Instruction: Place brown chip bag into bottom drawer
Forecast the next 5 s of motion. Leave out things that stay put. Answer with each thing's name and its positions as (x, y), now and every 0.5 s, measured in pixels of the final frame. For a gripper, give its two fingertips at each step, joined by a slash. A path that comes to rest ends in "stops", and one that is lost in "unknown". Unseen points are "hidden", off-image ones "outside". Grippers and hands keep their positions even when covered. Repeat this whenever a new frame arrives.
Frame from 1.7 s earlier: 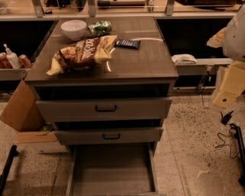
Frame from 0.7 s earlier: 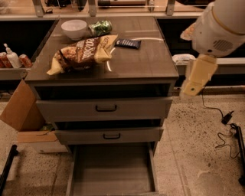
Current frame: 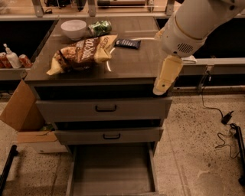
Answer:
brown chip bag: (82, 55) (82, 55) (82, 55) (82, 55) (82, 55) (82, 55) (82, 55) (82, 55) (81, 55) (82, 55) (90, 56)
robot gripper: (158, 93)/(155, 38) (148, 85)/(142, 32) (137, 80)/(128, 29) (124, 77)/(112, 27) (111, 74)/(97, 26) (101, 74)/(88, 28) (94, 72)/(83, 29) (90, 71)/(82, 36) (88, 65)/(84, 46) (90, 60)/(87, 51) (97, 58)/(95, 48)

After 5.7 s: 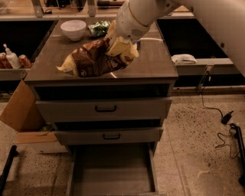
brown chip bag: (99, 58) (96, 63) (93, 68) (89, 84) (86, 100) (85, 118) (83, 134) (82, 145) (84, 149) (89, 155) (93, 159)
robot gripper: (107, 54)/(105, 45) (104, 58)/(102, 49) (101, 62)/(99, 52) (97, 78)/(95, 66) (96, 93)/(92, 81) (95, 113)/(92, 102) (94, 131)/(92, 120) (93, 142)/(91, 132) (95, 146)/(92, 136) (99, 152)/(97, 143) (103, 158)/(101, 148)

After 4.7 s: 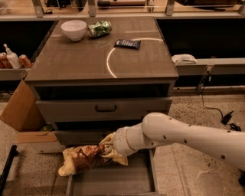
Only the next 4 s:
brown chip bag: (92, 158) (94, 160) (94, 163) (94, 168) (93, 173) (95, 172) (96, 171) (103, 182) (103, 182)
robot gripper: (101, 156)/(100, 146) (103, 160)/(102, 150) (104, 163)/(103, 154) (102, 169)/(101, 160) (100, 175)/(100, 167) (102, 175)/(102, 166) (103, 174)/(104, 166) (104, 180)/(111, 158) (110, 188)/(121, 152)

